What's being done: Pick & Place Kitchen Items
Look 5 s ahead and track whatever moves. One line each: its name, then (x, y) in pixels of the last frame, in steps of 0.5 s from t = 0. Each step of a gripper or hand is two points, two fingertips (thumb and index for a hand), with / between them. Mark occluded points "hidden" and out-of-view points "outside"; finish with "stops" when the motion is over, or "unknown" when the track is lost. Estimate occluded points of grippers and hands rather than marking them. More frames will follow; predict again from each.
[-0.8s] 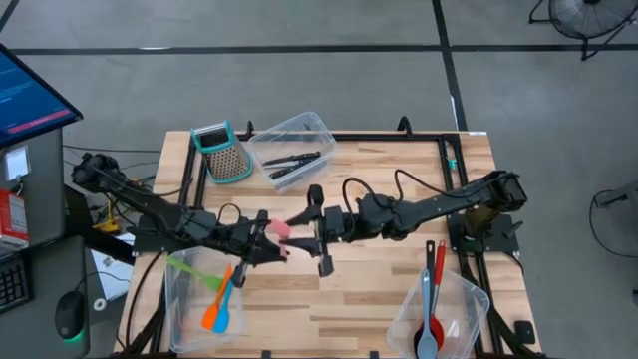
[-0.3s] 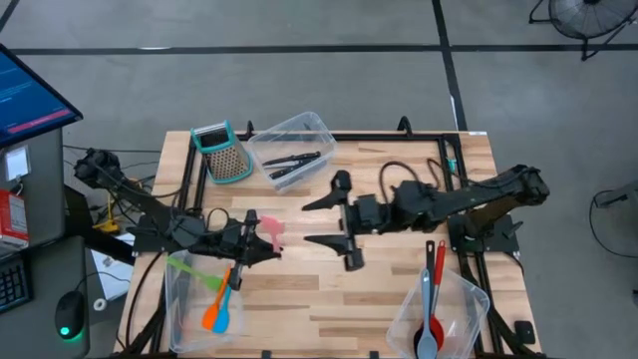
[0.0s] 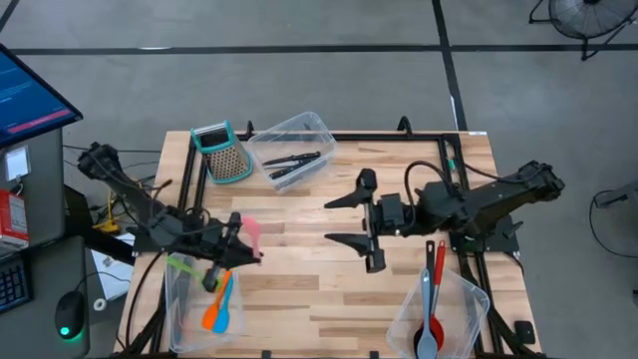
pink silicone spatula: (254, 236) (229, 286) (215, 307) (212, 306) (213, 304) stops
robot's left gripper: (262, 258)/(262, 258) (219, 299)/(219, 299) (195, 315)/(195, 315) (196, 297)/(196, 297) (197, 293)/(196, 294) (201, 294)/(194, 304) (199, 292)/(198, 293) (159, 236)/(159, 236) (165, 240)/(165, 240) (178, 257)/(178, 257) (193, 275)/(193, 275)
robot's right gripper: (325, 236)/(323, 208) (319, 239)/(320, 213) (309, 241)/(310, 216) (310, 243)/(312, 219) (311, 244)/(312, 220) (310, 244)/(312, 220) (327, 207)/(329, 190) (389, 166)/(389, 166) (400, 175)/(400, 175) (404, 191)/(404, 191) (397, 197)/(397, 197)

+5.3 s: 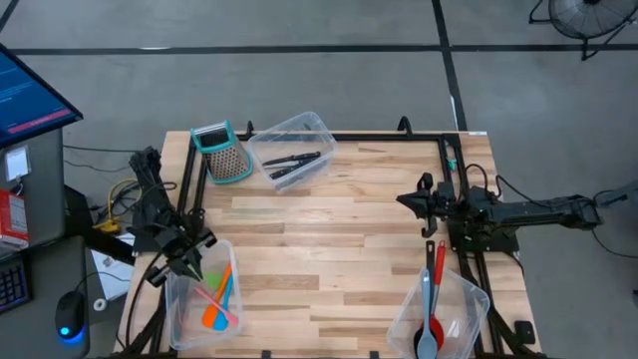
human hand: outside outside outside outside outside outside outside outside (35, 354)/(53, 319) (37, 343)/(60, 304) (49, 330)/(61, 299)
robot's left gripper: (200, 280)/(200, 280) (214, 271)/(214, 271) (223, 264)/(223, 264) (243, 239)/(243, 239) (249, 226)/(249, 226) (250, 227)/(249, 227) (249, 227)/(249, 227) (247, 226)/(247, 226) stops

